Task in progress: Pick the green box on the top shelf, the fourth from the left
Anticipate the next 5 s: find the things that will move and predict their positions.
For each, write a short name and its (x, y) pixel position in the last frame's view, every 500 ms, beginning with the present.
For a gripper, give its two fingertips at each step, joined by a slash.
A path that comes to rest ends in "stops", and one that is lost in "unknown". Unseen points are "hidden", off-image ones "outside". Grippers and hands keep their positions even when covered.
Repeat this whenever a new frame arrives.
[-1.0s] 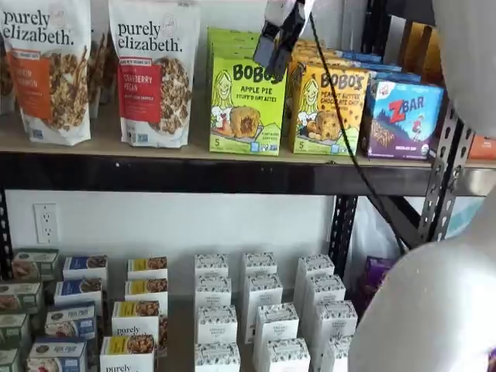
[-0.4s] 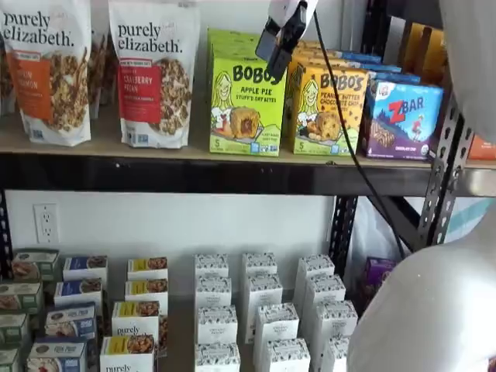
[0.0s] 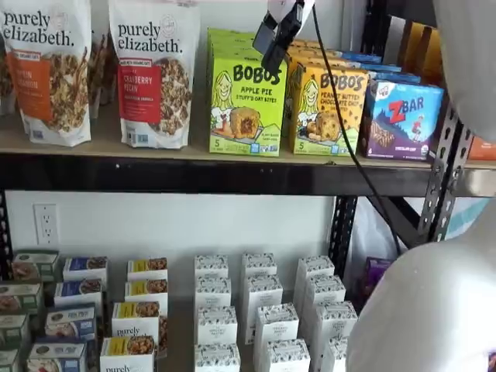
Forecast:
robot gripper: (269, 71)/(259, 50) (270, 62)/(260, 41) (271, 67)/(262, 47) (273, 71)/(263, 51) (275, 80)/(264, 58) (273, 90)/(264, 65) (271, 94)/(263, 68) (268, 97)/(262, 71) (265, 95)/(261, 76) stops

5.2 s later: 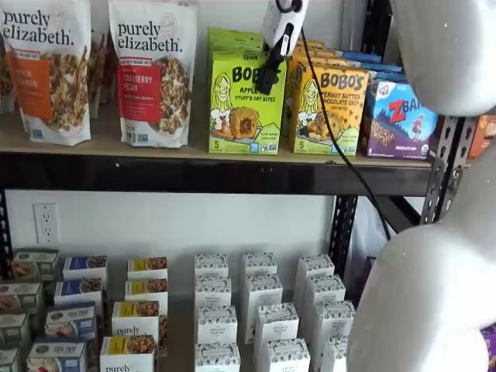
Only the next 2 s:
green Bobo's apple pie box: (246, 102) (247, 99) (254, 98) (265, 100) (272, 102)
robot gripper: (263, 93)/(260, 77) (263, 89)/(261, 74) (272, 88)/(268, 73) (283, 89)/(279, 74) (291, 91)/(287, 75)

